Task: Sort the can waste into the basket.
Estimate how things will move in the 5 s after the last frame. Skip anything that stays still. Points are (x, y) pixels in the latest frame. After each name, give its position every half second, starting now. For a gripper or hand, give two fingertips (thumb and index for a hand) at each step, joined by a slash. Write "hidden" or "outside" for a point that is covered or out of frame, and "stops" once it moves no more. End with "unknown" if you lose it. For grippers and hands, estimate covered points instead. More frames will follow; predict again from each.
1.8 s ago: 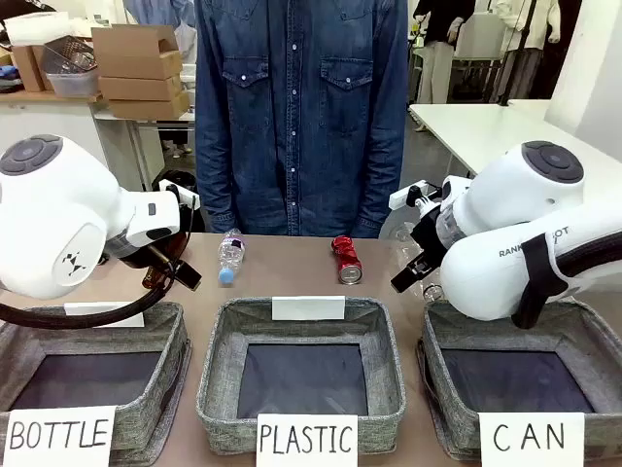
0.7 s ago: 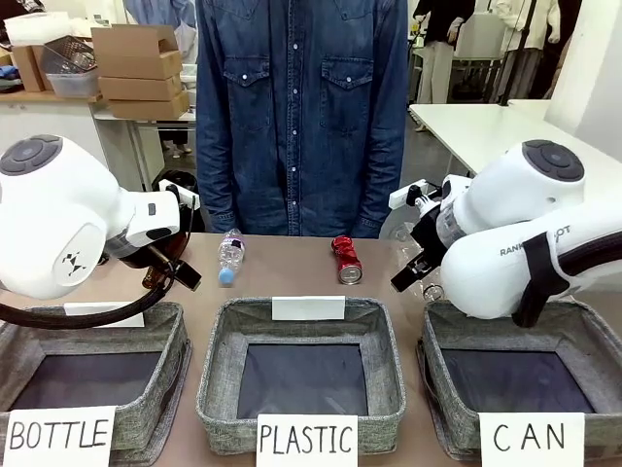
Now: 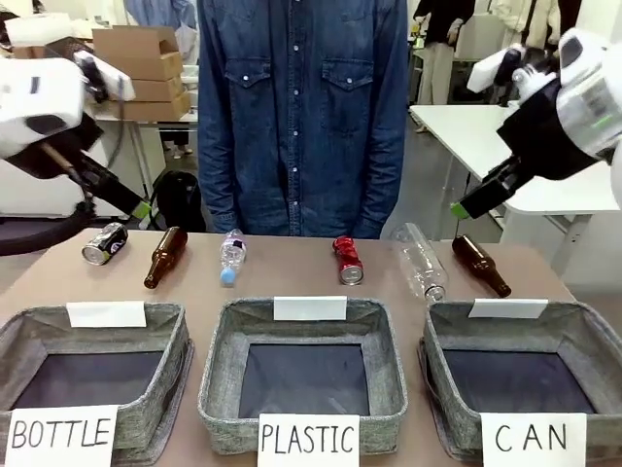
small plastic bottle with blue cap: (230, 256) (230, 256) (230, 256) (230, 256) (230, 256) (230, 256) (251, 164) (271, 72) (278, 128) (278, 283) (278, 375)
hand on the left: outside outside outside (246, 233)/(233, 243) (255, 189)/(254, 208) (251, 250)/(231, 259) (253, 159)/(261, 168) (256, 68)/(291, 76) (267, 115)/(302, 129) (283, 253)/(300, 277) (284, 321)/(287, 349)
robot's left gripper: (140, 212)/(104, 182) (131, 241)/(115, 218) (34, 193)/(67, 207) (47, 152)/(75, 188) (24, 148)/(64, 183) (53, 165)/(73, 193) (137, 184)/(134, 205) (31, 206)/(17, 221) (24, 204)/(11, 221) (90, 222)/(63, 225) (105, 242)/(74, 237)
robot's right gripper: (490, 179)/(453, 209) (483, 198)/(451, 211) (519, 208)/(520, 168) (526, 190)/(539, 134) (541, 190)/(557, 131) stops

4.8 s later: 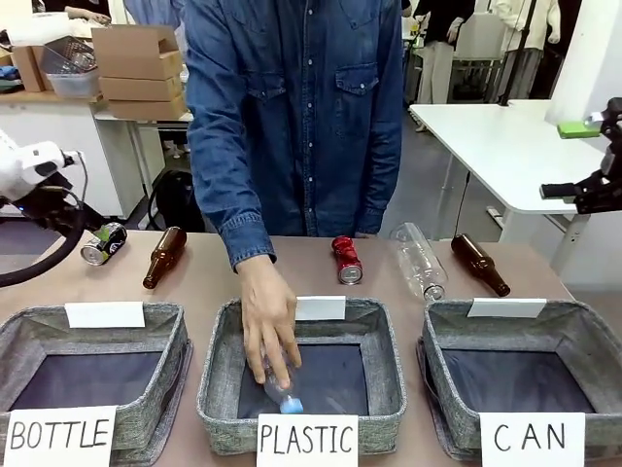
black Pepsi can: (104, 243) (104, 243) (104, 243) (101, 239) (85, 219) (70, 198) (53, 195) (38, 246) (86, 250) (340, 262) (550, 303)
large clear plastic bottle: (419, 261) (419, 261) (419, 261) (419, 261) (419, 261) (419, 261) (418, 259) (395, 220) (307, 80) (300, 43) (308, 39)
hand on the left: (294, 336)/(298, 366) (270, 300)/(271, 323) (246, 264)/(243, 281) (226, 235)/(221, 247) outside outside outside (249, 236)/(240, 249) outside outside outside
hand on the right: (356, 238)/(363, 249) (344, 238)/(351, 249) (331, 238)/(339, 249) (327, 236)/(336, 248) (354, 227)/(368, 241) (380, 219)/(400, 235) (399, 216)/(427, 233) (377, 202)/(404, 221) (331, 80)/(294, 118) (328, 57)/(288, 83) outside
robot's left gripper: (104, 238)/(74, 236) (105, 243)/(74, 233) (118, 248)/(95, 240) (111, 251)/(105, 249) (108, 245)/(96, 241) (98, 198)/(89, 196) (37, 217)/(54, 212) (11, 272)/(35, 254) (25, 273)/(48, 256) (301, 290)/(315, 261) (577, 314)/(586, 285)
robot's right gripper: (540, 191)/(556, 132) (540, 191)/(556, 132) (540, 191)/(556, 132) (540, 191)/(556, 132) (541, 191)/(556, 132) (541, 190)/(557, 132) (541, 190)/(557, 131) (541, 190)/(557, 131) (541, 190)/(557, 131) (594, 207)/(601, 151) outside

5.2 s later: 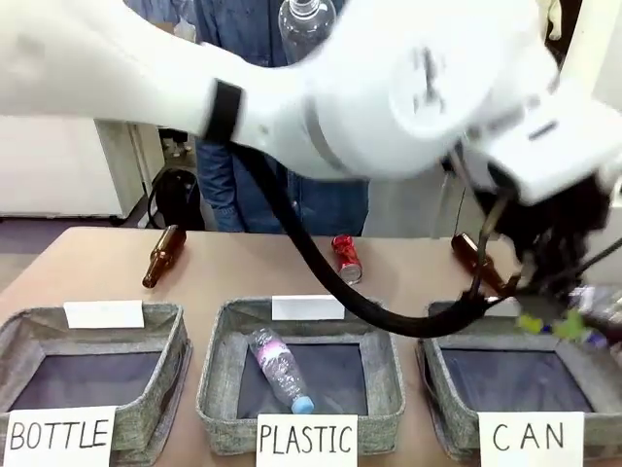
black Pepsi can: (586, 316) (585, 320) (554, 342) (524, 365) (514, 373) (519, 372) stops
small plastic bottle with blue cap: (281, 370) (281, 370) (281, 370) (281, 370) (281, 370) (281, 370) (281, 370) (281, 370) (281, 370) (263, 367) (252, 366)
large clear plastic bottle: (308, 39) (308, 41) (308, 42) (309, 44) (309, 45) (308, 46) (314, 54) (312, 197) (320, 369) (316, 369) (313, 369)
hand on the right: outside (326, 49)/(292, 83) outside outside outside (336, 61)/(296, 90) (327, 55)/(304, 97) (329, 168)/(328, 233) (326, 337)/(360, 361) (328, 257)/(347, 273) (340, 215)/(346, 224)
robot's left gripper: (574, 334)/(582, 309) (567, 338)/(571, 318) (553, 310)/(555, 285) (553, 317)/(557, 276) (554, 307)/(557, 259) (457, 260)/(453, 216) (181, 201)/(178, 193) (75, 229)/(74, 255) stops
robot's right gripper: outside outside outside outside outside outside (609, 230)/(618, 179) (558, 180)/(570, 105) stops

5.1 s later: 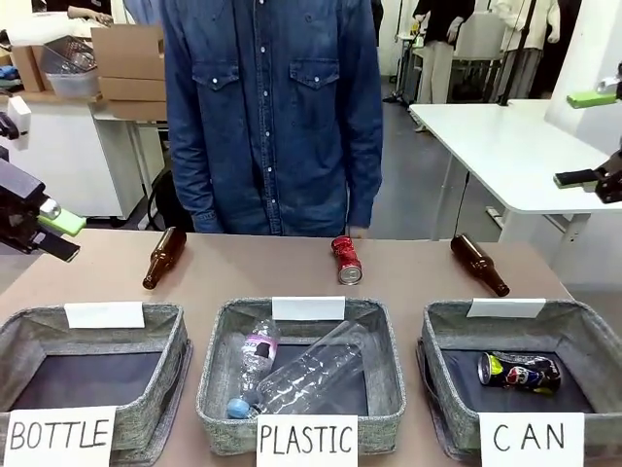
brown glass bottle: (478, 263) (478, 263) (478, 263) (478, 263) (475, 262) (394, 230) (294, 53) (291, 56) (218, 161) (145, 266) (83, 375)
hand on the left: outside outside outside outside outside outside (246, 234)/(237, 248) (276, 54)/(281, 91) (218, 155)/(202, 190) (160, 257)/(124, 290) (114, 352)/(66, 381)
hand on the right: (350, 237)/(357, 246) (340, 239)/(348, 249) (332, 234)/(342, 243) (425, 253)/(456, 258) (459, 262)/(495, 263) (383, 216)/(410, 241) (299, 58)/(276, 78) (309, 60)/(294, 63) (331, 140)/(326, 145) (353, 220)/(358, 228) (357, 233)/(363, 239)
robot's right gripper: (556, 179)/(567, 104) (450, 206)/(421, 163) (410, 226)/(370, 201) (393, 230)/(354, 212) (425, 226)/(397, 198) (536, 274)/(507, 241) (499, 257)/(467, 228) (507, 235)/(482, 199) (613, 219)/(603, 168) (497, 225)/(469, 188) (387, 233)/(348, 217)

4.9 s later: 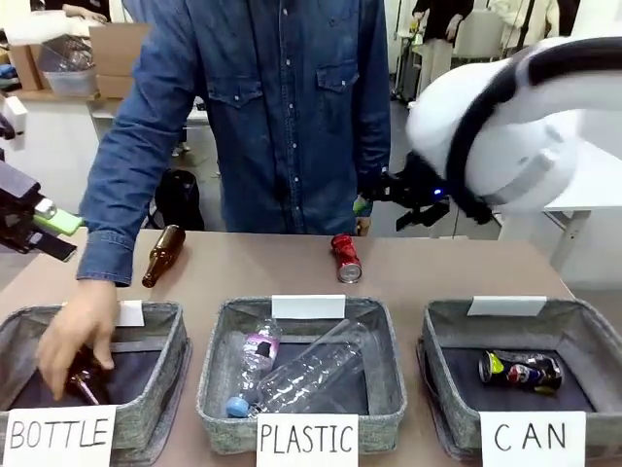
crushed red can: (347, 260) (347, 260) (344, 262) (344, 261) (345, 260) (349, 258) (388, 257) (475, 259) (548, 264) (564, 278) (578, 291)
brown glass bottle: (165, 256) (165, 256) (165, 256) (165, 256) (165, 256) (165, 256) (185, 237) (234, 191) (270, 153) (254, 147) (201, 199)
hand on the left: (109, 367)/(59, 397) (136, 294)/(95, 317) (237, 233)/(226, 243) (232, 234)/(223, 245) (227, 236)/(219, 247) (214, 223)/(207, 237) (215, 196)/(214, 213) (243, 162)/(258, 182) (263, 133)/(291, 156) (246, 130)/(277, 148) (200, 163)/(226, 193)
hand on the right: (357, 233)/(363, 239) outside outside outside outside outside outside outside (354, 242)/(362, 252) stops
robot's right gripper: (396, 230)/(358, 209) (378, 254)/(341, 252) (354, 265)/(318, 265) (355, 267)/(320, 266) (340, 268)/(332, 268) (347, 267)/(337, 266) (346, 261)/(346, 261) (389, 258)/(389, 258) (554, 307)/(554, 307) (570, 324)/(570, 324) (574, 316)/(558, 320)

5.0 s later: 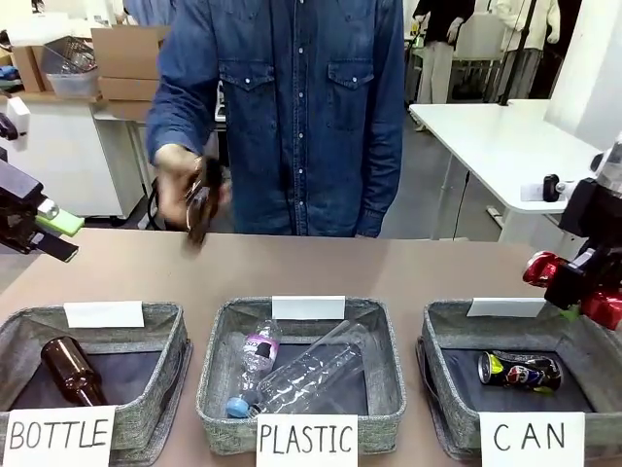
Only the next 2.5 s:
black Pepsi can: (520, 372) (515, 365) (499, 357) (492, 354) stops
crushed red can: (578, 291) (548, 361) (580, 391) (565, 386) (559, 384) (559, 384)
brown glass bottle: (201, 199) (134, 333) (117, 367) (112, 369) stops
hand on the left: (200, 163)/(226, 193) (149, 299)/(144, 334) (141, 326)/(137, 367) (226, 227)/(228, 244) (231, 221)/(229, 233) (220, 235)/(213, 247)
hand on the right: (356, 239)/(363, 250) (353, 238)/(361, 248) (351, 237)/(359, 247) (354, 239)/(361, 249) (346, 237)/(353, 247) (340, 235)/(347, 245)
robot's right gripper: (574, 316)/(558, 320) (576, 312)/(552, 318) (582, 300)/(543, 308) (536, 283)/(502, 268) (493, 218)/(487, 154) (491, 236)/(476, 179)

